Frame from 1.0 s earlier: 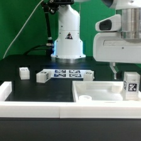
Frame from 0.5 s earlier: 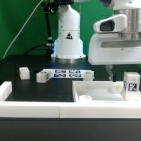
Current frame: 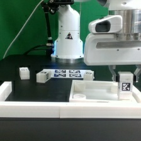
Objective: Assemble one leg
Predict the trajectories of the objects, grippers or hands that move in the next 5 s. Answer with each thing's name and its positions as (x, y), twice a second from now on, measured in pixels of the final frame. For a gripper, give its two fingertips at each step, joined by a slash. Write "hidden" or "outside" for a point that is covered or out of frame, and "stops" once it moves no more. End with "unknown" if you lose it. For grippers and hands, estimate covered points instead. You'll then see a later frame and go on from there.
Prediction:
white table leg with tags: (126, 86) (125, 86) (126, 86) (130, 87) (132, 87) (132, 87) (132, 87) (132, 87) (131, 87) stops
white square tabletop: (105, 93) (105, 93) (106, 93) (108, 94) stops
gripper: (117, 82)/(133, 81) (120, 82)/(132, 82) (122, 82)/(132, 83) (129, 82)/(134, 84) (132, 81)/(136, 86) (127, 79)/outside (123, 79)/outside (119, 80)/outside (119, 81)/outside (124, 81)/(136, 81) (125, 80)/(137, 82)

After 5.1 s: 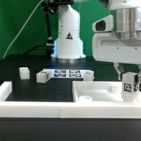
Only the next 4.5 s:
white table leg with tags: (130, 87) (131, 87) (132, 87) (132, 87) (132, 87) (132, 87) (131, 87) (126, 86) (120, 86) (116, 86)
white square tabletop: (109, 94) (109, 94) (109, 94) (109, 94) (109, 94) (109, 94) (109, 94) (104, 93) (99, 93) (95, 92)
gripper: (125, 80)/(137, 82) (129, 80)/(135, 82) (131, 80)/(134, 83) (128, 78)/(137, 84) (124, 78)/outside (120, 79)/outside (115, 81)/outside (123, 81)/(135, 81) (116, 80)/(127, 82) (109, 79)/(128, 83)

